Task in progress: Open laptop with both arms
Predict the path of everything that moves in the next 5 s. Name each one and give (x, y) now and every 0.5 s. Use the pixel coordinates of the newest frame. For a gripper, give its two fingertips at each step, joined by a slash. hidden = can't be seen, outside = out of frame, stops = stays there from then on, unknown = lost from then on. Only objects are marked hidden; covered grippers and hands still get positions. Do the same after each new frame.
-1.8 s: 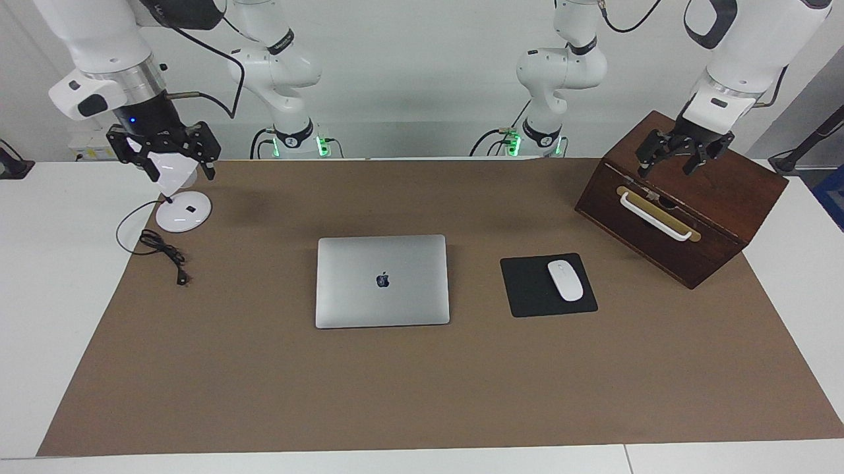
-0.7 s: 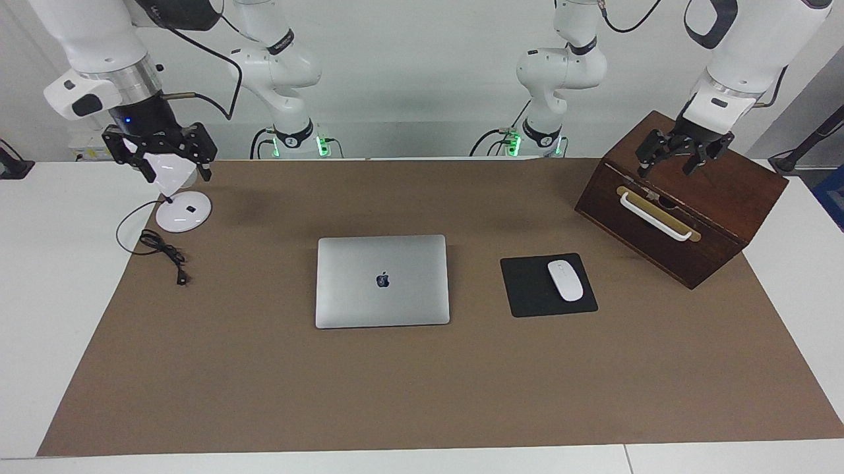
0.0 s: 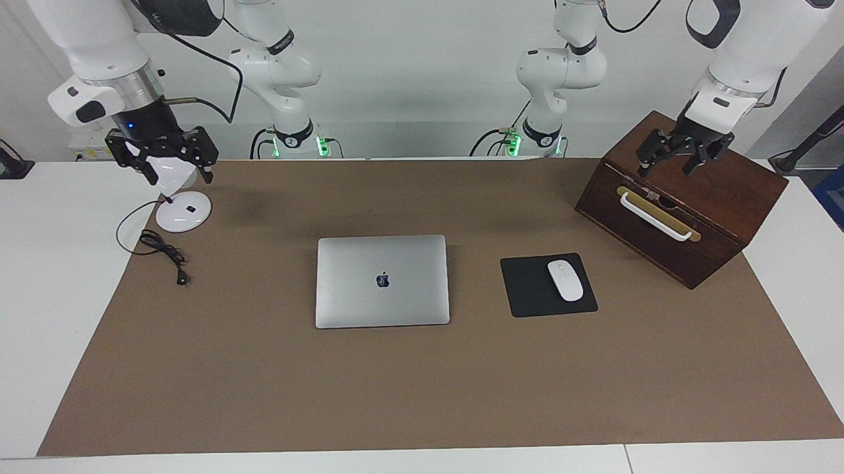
robot's left gripper: (645, 174)/(686, 171) (645, 174)/(686, 171) (651, 177)/(675, 175) (666, 183)/(666, 183) (666, 195)/(666, 195) (647, 221)/(648, 221) (592, 237)/(592, 237) (541, 239)/(541, 239) (499, 232)/(499, 232) (472, 232)/(472, 232) (446, 224)/(447, 224)
robot's right gripper: (157, 181)/(208, 180) (193, 201)/(237, 198) (221, 197)/(259, 194) (258, 206)/(288, 199) (327, 216)/(351, 206) (374, 218)/(389, 215) (382, 214)/(391, 215) (382, 219)/(391, 222) (382, 225)/(392, 230) (377, 234)/(388, 240) (372, 241)/(383, 247)

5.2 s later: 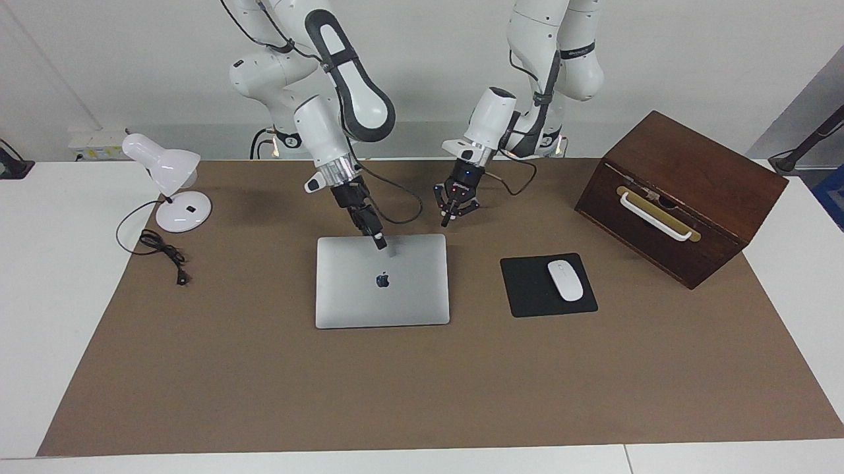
robot's left gripper: (443, 227)/(443, 227) (437, 238)/(437, 238) (436, 246)/(437, 246) (435, 258)/(435, 258) stops
robot's right gripper: (372, 242)/(383, 248) (372, 243)/(383, 248) (373, 243)/(383, 249) (372, 245)/(382, 250) (372, 245)/(383, 251) (375, 247)/(386, 252) (380, 251)/(390, 256) (382, 256)/(391, 259) (383, 261)/(390, 262) (385, 264)/(389, 263) (373, 277)/(374, 279)

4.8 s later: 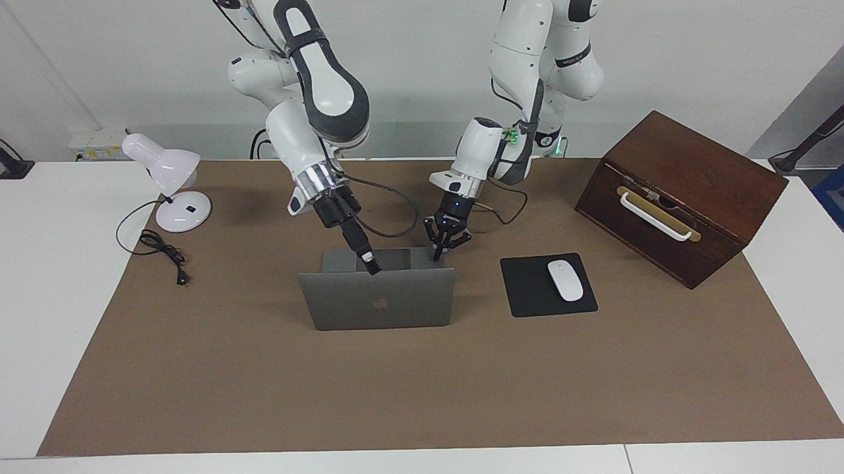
robot's left gripper: (436, 260)/(436, 260) (436, 260)/(436, 260) (436, 260)/(436, 260) (436, 260)/(436, 260) (436, 260)/(436, 260) (436, 260)/(436, 260) (445, 267)/(446, 267) (450, 263)/(450, 263) (466, 246)/(467, 246) (511, 226)/(511, 226) (583, 200)/(583, 200)
robot's right gripper: (376, 272)/(377, 272) (370, 280)/(371, 282) (362, 286)/(360, 288) (359, 295)/(357, 297) (362, 299)/(359, 301) (417, 254)/(412, 242) (386, 256)/(401, 226) (308, 289)/(355, 262) (261, 257)/(313, 234) (221, 187)/(273, 175) (206, 141)/(254, 145)

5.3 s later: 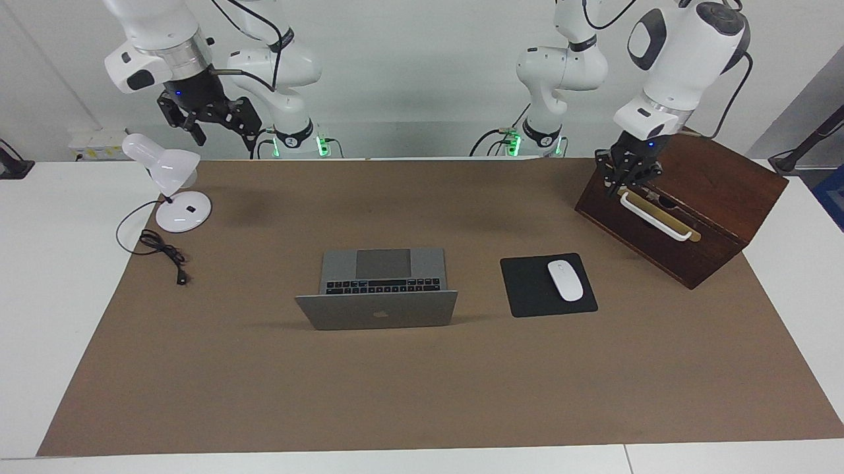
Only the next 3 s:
robot's left gripper: (609, 194)/(612, 195) (639, 185)/(670, 188) (652, 172)/(695, 175) (661, 174)/(705, 175) (654, 183)/(696, 184) (656, 179)/(698, 180) (662, 179)/(705, 178)
robot's right gripper: (203, 143)/(250, 148) (183, 157)/(233, 158) (169, 169)/(219, 169) (165, 177)/(213, 176) (170, 177)/(218, 176) (180, 178)/(228, 176) (191, 178)/(238, 178)

